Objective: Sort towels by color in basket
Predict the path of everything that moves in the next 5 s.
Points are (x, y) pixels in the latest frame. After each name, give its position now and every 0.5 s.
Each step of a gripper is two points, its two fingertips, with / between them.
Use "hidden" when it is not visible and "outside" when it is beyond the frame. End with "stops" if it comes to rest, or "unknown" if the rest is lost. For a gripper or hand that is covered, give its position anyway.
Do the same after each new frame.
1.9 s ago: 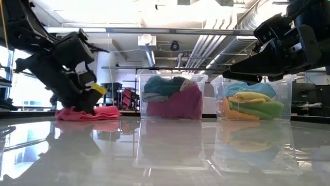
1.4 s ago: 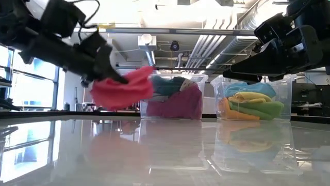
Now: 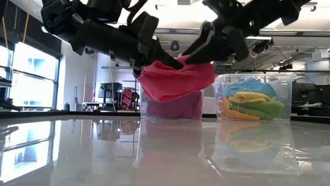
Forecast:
pink towel: (175, 79) (172, 87) (172, 89) (189, 91) (227, 75) (245, 69) (247, 79) (247, 83) stops
robot's left gripper: (181, 68)/(181, 68) (181, 70)/(181, 69) (169, 83)/(169, 83) (179, 61)/(180, 59) (172, 71)/(176, 67) (171, 72)/(175, 68) (171, 72)/(175, 68) (174, 64)/(178, 59) (182, 22)/(184, 10) (170, 15)/(173, 4) (132, 12)/(133, 2)
robot's right gripper: (187, 60)/(184, 54) (189, 80)/(187, 79) (192, 90)/(192, 90) (207, 90)/(207, 90) (236, 68)/(236, 68) (252, 61)/(252, 60) (249, 88)/(252, 87) (250, 64)/(255, 64) (251, 31)/(248, 41) (268, 30)/(256, 40) (263, 40)/(254, 48)

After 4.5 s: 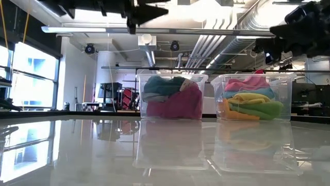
robot's left gripper: (169, 12)/(172, 1) (129, 15)/(129, 5) (97, 38)/(96, 29) (92, 48)/(89, 40) (89, 46)/(88, 45) (87, 44)/(87, 44) (86, 48)/(86, 48) (87, 52)/(87, 52) (87, 52)/(87, 52) (87, 52)/(87, 52) (81, 47)/(81, 47)
robot's right gripper: (269, 31)/(257, 41) (263, 41)/(253, 49) (260, 45)/(252, 53) (260, 52)/(253, 59) (258, 57)/(257, 58) (259, 42)/(259, 42) (264, 45)/(264, 45) stops

